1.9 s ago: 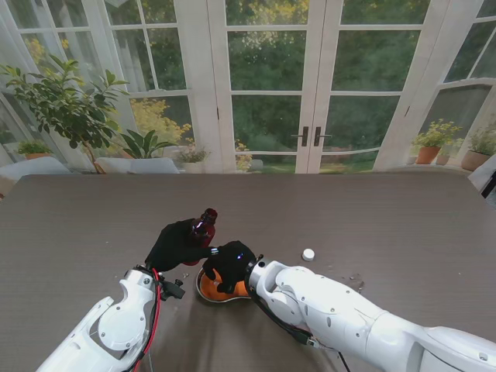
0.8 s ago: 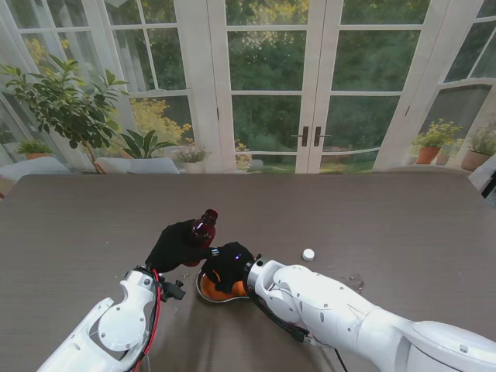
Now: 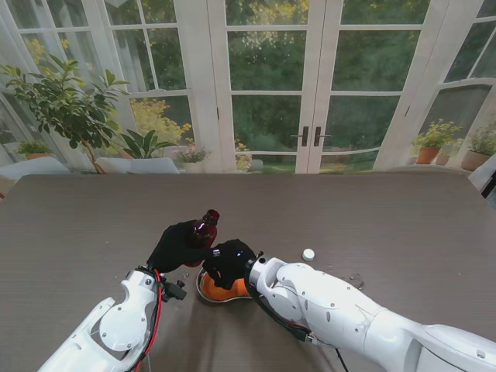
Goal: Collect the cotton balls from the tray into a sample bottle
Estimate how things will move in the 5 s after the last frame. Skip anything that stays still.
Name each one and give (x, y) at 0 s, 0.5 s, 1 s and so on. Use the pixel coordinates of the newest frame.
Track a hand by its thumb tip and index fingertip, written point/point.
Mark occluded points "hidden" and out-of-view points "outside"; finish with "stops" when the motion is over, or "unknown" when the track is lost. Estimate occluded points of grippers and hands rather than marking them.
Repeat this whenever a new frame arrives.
amber sample bottle: (202, 238) (203, 239) (202, 239) (203, 239) (207, 239) (216, 238) (226, 232) stops
small white cotton ball: hidden hidden hidden hidden (248, 230) (249, 211) (243, 195) hidden hidden hidden hidden
left black-gloved robot hand: (219, 253)/(200, 222) (220, 253)/(201, 222) (219, 253)/(200, 222) (220, 253)/(201, 223) (224, 254)/(205, 223) (233, 253)/(215, 223) (243, 245)/(224, 216) (244, 243)/(225, 215) stops
right black-gloved robot hand: (215, 284)/(215, 280) (217, 284)/(216, 279) (226, 275)/(226, 270) (238, 254)/(237, 250) (249, 231)/(248, 227) (249, 211)/(250, 207) (244, 195)/(246, 191) (236, 197)/(237, 195) (233, 200)/(235, 197) (230, 203)/(233, 200) (229, 205)/(233, 201)

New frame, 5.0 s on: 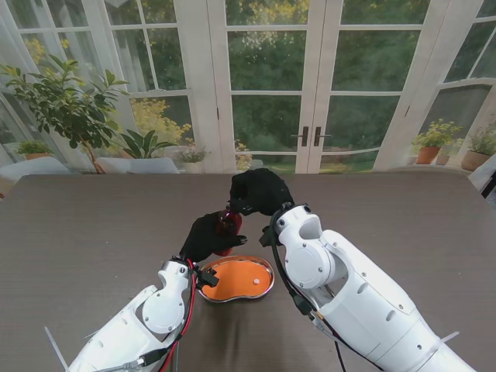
right black-gloved robot hand: (229, 205)/(233, 201) (228, 204)/(233, 200) (227, 201)/(232, 199) (228, 198)/(233, 198) stops

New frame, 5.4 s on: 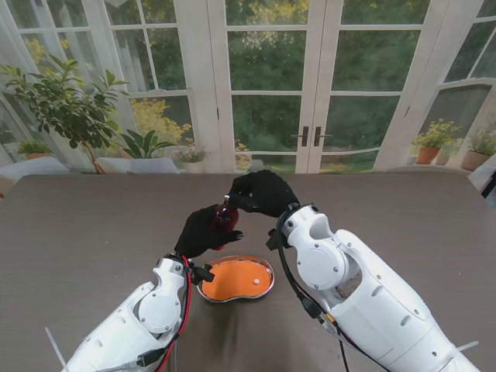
amber sample bottle: (224, 222) (222, 220) (225, 220) (218, 222) (212, 225) (208, 228) stops
left black-gloved robot hand: (242, 235)/(221, 205) (241, 233)/(219, 204) (243, 233)/(221, 204) (236, 236)/(215, 206) (230, 240)/(209, 209) (226, 243)/(205, 212) stops
right black-gloved robot hand: (226, 198)/(231, 197) (228, 192)/(233, 194) (232, 188)/(236, 191) (243, 192)/(247, 187) (245, 223)/(244, 211) (247, 252)/(242, 239) (250, 267)/(244, 254) (253, 274)/(247, 263) (257, 281)/(252, 269) (258, 284)/(254, 272) (258, 284)/(254, 274)

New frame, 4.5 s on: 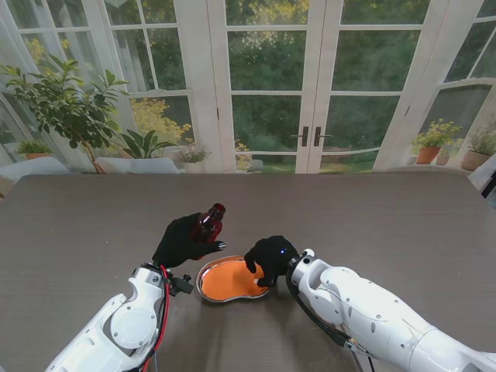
amber sample bottle: (207, 231) (207, 231) (207, 231) (207, 231) (207, 231) (207, 231) (209, 231) (210, 232) (211, 233) (215, 234) (222, 232)
small white cotton ball: (257, 281) (257, 281) (257, 281) (256, 281) hidden hidden hidden hidden (255, 239) (256, 216) (248, 200)
left black-gloved robot hand: (225, 246)/(205, 214) (225, 246)/(205, 214) (225, 246)/(205, 214) (225, 246)/(205, 214) (225, 246)/(205, 214) (225, 246)/(205, 214) (226, 246)/(206, 214) (228, 247)/(207, 215) (229, 248)/(209, 216) (232, 250)/(213, 218) (239, 248)/(220, 216)
right black-gloved robot hand: (258, 284)/(254, 272) (258, 284)/(254, 274) (257, 285)/(254, 275) (256, 286)/(254, 278) (255, 284)/(255, 277) (253, 280)/(255, 275) (251, 276)/(252, 271) (252, 264)/(253, 259) (256, 240)/(256, 236) (256, 216)/(258, 212) (248, 200)/(250, 197)

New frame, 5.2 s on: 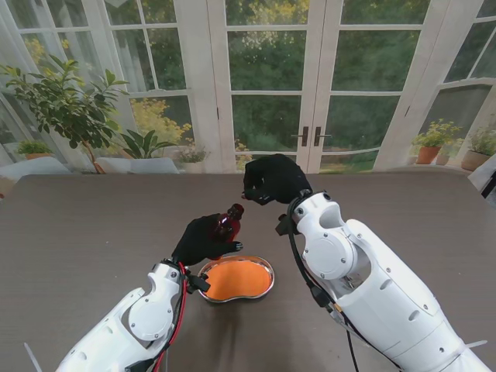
amber sample bottle: (225, 231) (227, 227) (229, 223) (229, 223) (229, 222) stops
left black-gloved robot hand: (242, 246)/(223, 215) (244, 242)/(225, 210) (247, 238)/(226, 207) (247, 237)/(226, 207) stops
right black-gloved robot hand: (243, 195)/(246, 193) (239, 198)/(242, 194) (235, 200)/(239, 195) (234, 200)/(238, 195) (232, 198)/(237, 195) (232, 196)/(236, 194) (231, 191)/(236, 193) (233, 188)/(238, 192) (235, 190)/(239, 193) (232, 193)/(236, 194) (230, 193)/(235, 194)

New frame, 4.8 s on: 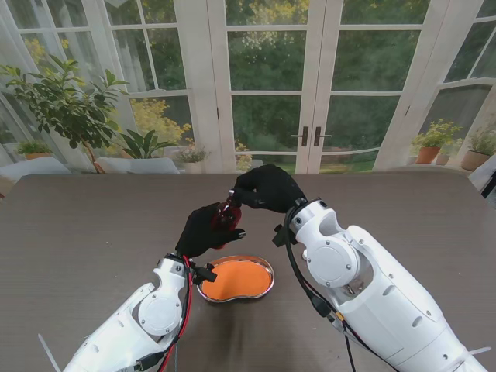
right black-gloved robot hand: (230, 193)/(235, 194) (229, 194)/(234, 194) (232, 195)/(235, 193) (234, 196)/(237, 192) (236, 197)/(238, 191) (231, 199)/(233, 193) (231, 204)/(232, 196) (231, 204)/(230, 197) (235, 205)/(232, 197) (240, 207)/(235, 197) (242, 206)/(237, 196)

